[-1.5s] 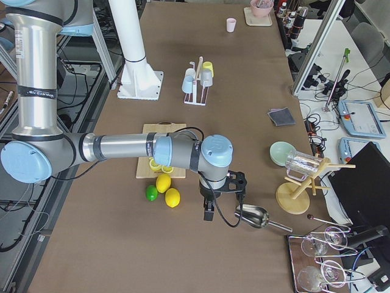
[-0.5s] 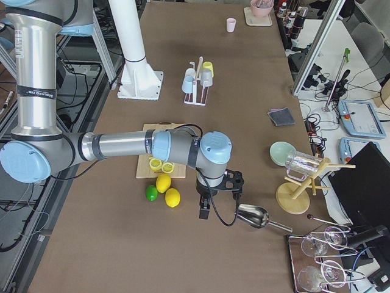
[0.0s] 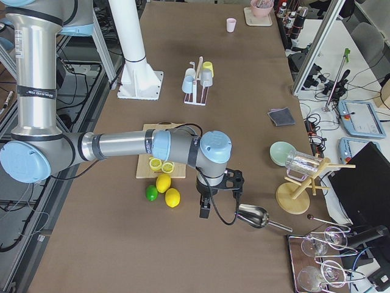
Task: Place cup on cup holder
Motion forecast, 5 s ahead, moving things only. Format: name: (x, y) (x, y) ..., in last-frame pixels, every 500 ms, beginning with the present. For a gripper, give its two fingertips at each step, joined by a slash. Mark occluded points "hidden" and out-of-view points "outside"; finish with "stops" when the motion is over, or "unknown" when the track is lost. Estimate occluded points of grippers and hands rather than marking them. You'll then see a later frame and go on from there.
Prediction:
robot's left gripper: (218, 0)/(216, 5) (220, 1)/(216, 6) (222, 3)/(216, 8) (225, 5)/(219, 10) (228, 6)/(220, 12) (228, 8)/(218, 13) (235, 9)/(224, 12) (237, 18)/(226, 17) (237, 23)/(226, 21) (236, 26)/(226, 23) (235, 27)/(225, 24)
robot's right gripper: (206, 192)/(204, 214) (206, 192)/(204, 214) (206, 191)/(204, 213) (204, 192)/(202, 214) (204, 191)/(202, 213) (206, 184)/(206, 206) (214, 168)/(217, 189) (223, 154)/(229, 172) (228, 141)/(235, 157) (236, 126)/(243, 140) (241, 126)/(248, 138)

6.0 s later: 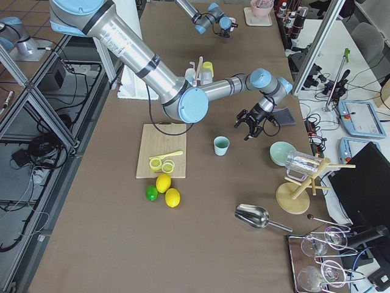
pink cup: (231, 25) (231, 24) (231, 23) (233, 21) (235, 19) (240, 15) (239, 14) (238, 14) (237, 14) (235, 17) (228, 20)
robot's left gripper: (234, 27)/(224, 24) (233, 25)/(224, 23) (233, 24)/(224, 22) (233, 23)/(226, 21) (239, 18)/(231, 18) (244, 14)/(236, 15) (246, 9)/(238, 11) (245, 9)/(237, 12) (242, 14)/(233, 17) (240, 20)/(231, 23) (239, 22)/(230, 26)
robot's right gripper: (235, 128)/(244, 140) (230, 130)/(240, 141) (224, 130)/(235, 141) (222, 133)/(234, 143) (220, 134)/(232, 144) (218, 139)/(232, 148) (218, 143)/(231, 152) (217, 144)/(230, 153) (215, 143)/(229, 153) (213, 143)/(226, 153) (212, 145)/(225, 154)

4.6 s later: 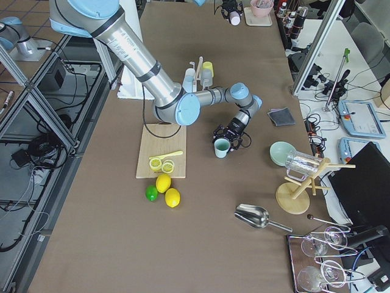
pink cup: (235, 18) (226, 20) (218, 22) (210, 23) (203, 24) (196, 26) (188, 31) (189, 38) (189, 45) (190, 51) (192, 54)
mint green cup: (222, 148) (225, 143) (227, 138) (232, 126) (238, 107) (243, 90) hidden hidden hidden hidden hidden
robot's left gripper: (240, 21)/(231, 24) (239, 22)/(229, 26) (230, 25)/(220, 29) (212, 28)/(202, 30) (201, 28)/(190, 28) (201, 31)/(190, 31) (193, 36)/(182, 35) (196, 44)/(185, 44) (196, 50)/(185, 52) (194, 55)/(184, 57) (196, 57)/(186, 59)
robot's right gripper: (212, 144)/(226, 154) (212, 146)/(224, 154) (215, 143)/(226, 151) (224, 128)/(235, 135) (232, 105)/(243, 112) (239, 83)/(249, 90) (238, 72)/(248, 79) (236, 76)/(247, 82) (238, 88)/(249, 94) (241, 93)/(253, 97) (240, 88)/(252, 91)

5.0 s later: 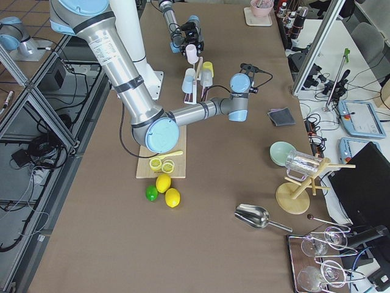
pink cup: (192, 54) (192, 55) (192, 56) (191, 58) (191, 61) (191, 64) stops
robot's left gripper: (196, 57)/(186, 59) (195, 59)/(185, 61) (195, 60)/(185, 62) (196, 60)/(186, 62) (199, 58)/(185, 61) (201, 53)/(187, 57) (207, 45)/(194, 48) (223, 45)/(210, 51) (233, 42)/(222, 50) (236, 36)/(226, 44) (233, 36)/(223, 44)
robot's right gripper: (240, 87)/(251, 90) (231, 74)/(242, 78) (212, 68)/(223, 72) (206, 68)/(217, 73) (204, 70)/(215, 74) (202, 71)/(212, 75) (199, 72)/(210, 76) (198, 73)/(210, 78) (195, 73)/(210, 79) (201, 89)/(216, 95) (217, 113)/(230, 124)

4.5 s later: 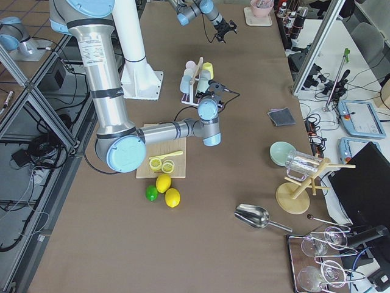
robot's left gripper: (236, 36)/(226, 44) (233, 36)/(223, 44) (233, 32)/(223, 39) (235, 16)/(228, 22) outside/(230, 6) outside outside outside outside stops
robot's right gripper: (201, 89)/(216, 95) (217, 113)/(230, 124) (216, 142)/(225, 158) (218, 175)/(224, 194) (214, 201)/(215, 223) (201, 212)/(199, 235) (194, 210)/(192, 233) (195, 207)/(194, 230) stops

